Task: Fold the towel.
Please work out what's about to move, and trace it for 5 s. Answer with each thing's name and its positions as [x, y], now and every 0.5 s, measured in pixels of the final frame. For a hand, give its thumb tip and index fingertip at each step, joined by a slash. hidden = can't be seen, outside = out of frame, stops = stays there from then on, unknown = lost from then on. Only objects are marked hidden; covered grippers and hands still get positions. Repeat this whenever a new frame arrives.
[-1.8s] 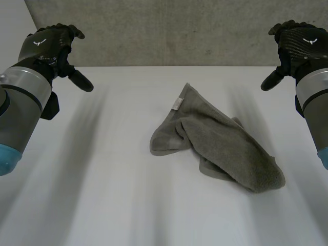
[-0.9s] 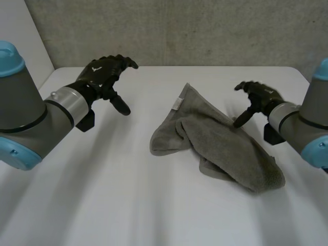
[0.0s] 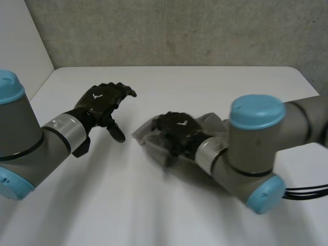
gray towel: [200, 150] [201, 150] [203, 151] [202, 152] [194, 140] [197, 67] [191, 99] [188, 127] [199, 139] stops
left robot hand: [122, 139]/[135, 95] [130, 142]/[140, 111] [138, 145]/[146, 128] [135, 149]/[141, 141] [99, 128]/[104, 119] [53, 11]/[60, 3] [97, 86]/[105, 62] [130, 144]/[139, 111] [115, 140]/[127, 118] [113, 140]/[124, 122] [113, 140]/[123, 126]
right robot hand: [168, 163]/[153, 127] [205, 167]/[191, 141] [242, 171]/[229, 154] [263, 192]/[249, 159] [248, 131]/[239, 114] [272, 14]/[261, 3] [256, 75]/[245, 63] [247, 128]/[234, 113] [265, 154]/[247, 119] [267, 160]/[248, 122] [266, 162]/[248, 125]

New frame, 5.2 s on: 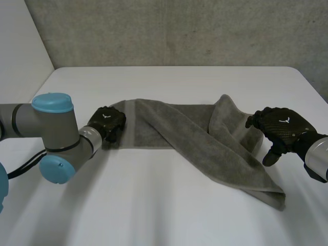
gray towel: [200, 140] [200, 140] [200, 140] [201, 140] [202, 140] [199, 139] [195, 139] [191, 138] [188, 138] [184, 139] [182, 140]
left robot hand: [113, 140]/[122, 128] [114, 143]/[122, 132] [113, 141]/[122, 129] [110, 140]/[118, 129] [110, 136]/[115, 126] [102, 132]/[107, 123] [88, 127]/[94, 120] [75, 122]/[81, 116] [70, 124]/[77, 118] [65, 126]/[73, 121] [62, 129]/[70, 123]
right robot hand: [266, 163]/[248, 126] [266, 164]/[248, 127] [266, 164]/[248, 128] [266, 166]/[247, 129] [266, 166]/[248, 129] [266, 167]/[250, 135] [266, 169]/[252, 146] [266, 171]/[255, 156] [265, 166]/[255, 150] [265, 162]/[255, 143] [264, 160]/[254, 140]

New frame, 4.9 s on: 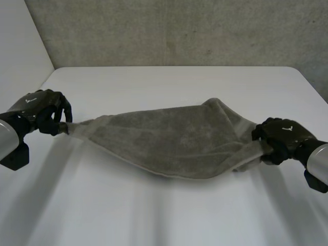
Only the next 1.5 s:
left robot hand: [61, 128]/[69, 122] [63, 130]/[71, 124] [63, 128]/[71, 122] [61, 121]/[69, 115]
right robot hand: [264, 158]/[255, 138] [263, 168]/[253, 149] [266, 160]/[256, 142] [275, 122]/[263, 112]

